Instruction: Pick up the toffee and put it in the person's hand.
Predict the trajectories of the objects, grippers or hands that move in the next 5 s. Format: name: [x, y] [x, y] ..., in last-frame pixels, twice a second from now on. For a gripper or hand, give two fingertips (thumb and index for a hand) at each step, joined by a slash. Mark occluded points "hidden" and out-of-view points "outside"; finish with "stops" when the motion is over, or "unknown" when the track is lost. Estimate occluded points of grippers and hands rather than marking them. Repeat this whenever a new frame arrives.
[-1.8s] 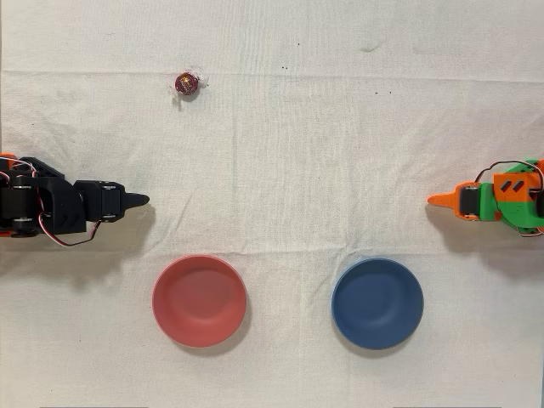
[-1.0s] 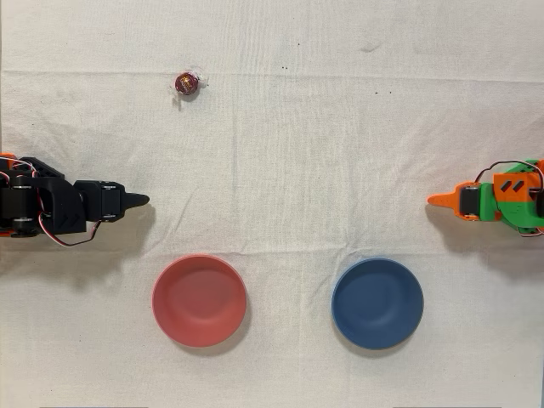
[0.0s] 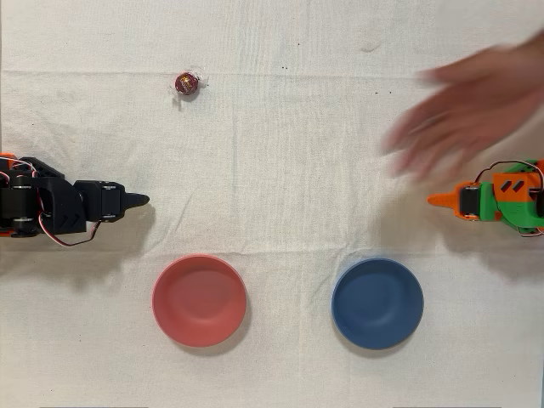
person's hand: [421, 76]/[384, 147] [307, 115]/[279, 195] [278, 122]/[256, 209] [272, 115]/[250, 206] [276, 122]/[258, 216] [278, 124]/[262, 218] [275, 121]/[261, 215] [271, 120]/[259, 213] [270, 122]/[259, 214] stops
gripper: [145, 198]/[145, 198] [145, 198]/[145, 198] [145, 198]/[145, 198] [148, 197]/[152, 198] [147, 194]/[156, 194] [155, 184]/[169, 185] [167, 165]/[186, 165] [174, 147]/[196, 142] [181, 124]/[206, 115] [180, 103]/[214, 86] [172, 98]/[205, 82]

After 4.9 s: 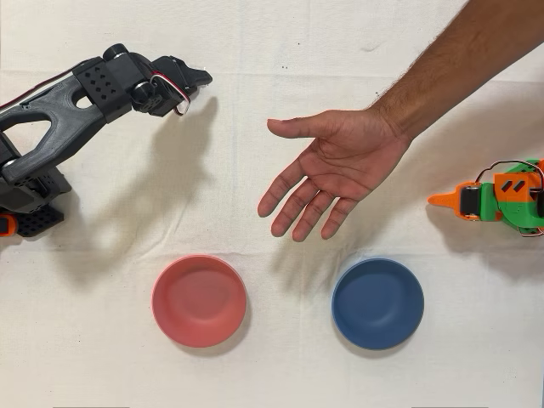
red wrapped toffee: [187, 83] [187, 83] [187, 83] [184, 88] [182, 92] [179, 96] [176, 102] [173, 107] [171, 110] [171, 110] hidden
person's hand: [268, 123]/[260, 214] [266, 119]/[259, 210] [265, 116]/[258, 205] [263, 118]/[256, 206] [261, 120]/[253, 208] [258, 122]/[251, 209] [256, 121]/[249, 207] [254, 120]/[248, 205] stops
gripper: [174, 99]/[208, 83] [174, 86]/[207, 70] [174, 86]/[207, 74] [173, 83]/[199, 74] [173, 85]/[197, 79] [172, 91]/[185, 90] [171, 91]/[173, 91] [168, 91]/[168, 91] [167, 92]/[167, 92] [163, 100]/[164, 100] [165, 109]/[194, 104]

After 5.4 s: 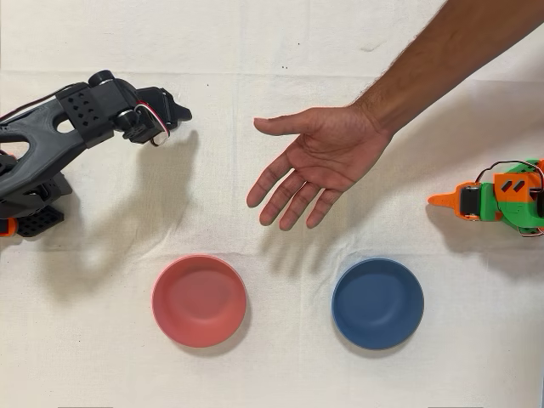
red wrapped toffee: hidden [171, 110] [171, 110] [169, 112] [174, 111] [185, 112] [209, 137] [235, 151] [256, 160] [277, 168] [312, 187]
person's hand: [254, 122]/[249, 205] [250, 121]/[246, 204] [246, 121]/[242, 203] [245, 120]/[240, 202] [244, 116]/[239, 199] [246, 111]/[241, 196] [250, 100]/[245, 195] [248, 99]/[247, 200] [240, 100]/[244, 207] [232, 101]/[242, 215] [230, 102]/[242, 217]
gripper: [154, 123]/[187, 120] [155, 117]/[188, 113] [153, 116]/[184, 112] [156, 115]/[181, 114] [158, 113]/[175, 113] [178, 108]/[194, 106] [202, 137]/[219, 136] [234, 149]/[249, 148] [259, 161]/[273, 162] [288, 169]/[301, 173] [292, 169]/[305, 173]

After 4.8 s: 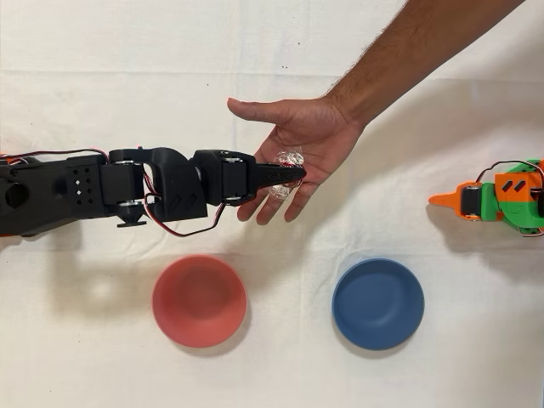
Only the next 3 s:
red wrapped toffee: [290, 173] [346, 208] [375, 217] hidden hidden hidden hidden
person's hand: [228, 102]/[241, 219] [234, 103]/[244, 213] [293, 172]/[290, 215] [406, 166]/[401, 167] [464, 92]/[468, 113] outside outside
gripper: [292, 169]/[304, 173] [296, 169]/[313, 173] [295, 169]/[313, 173] [277, 171]/[292, 174] [221, 189]/[222, 190] [173, 203]/[173, 203] [162, 201]/[162, 201]

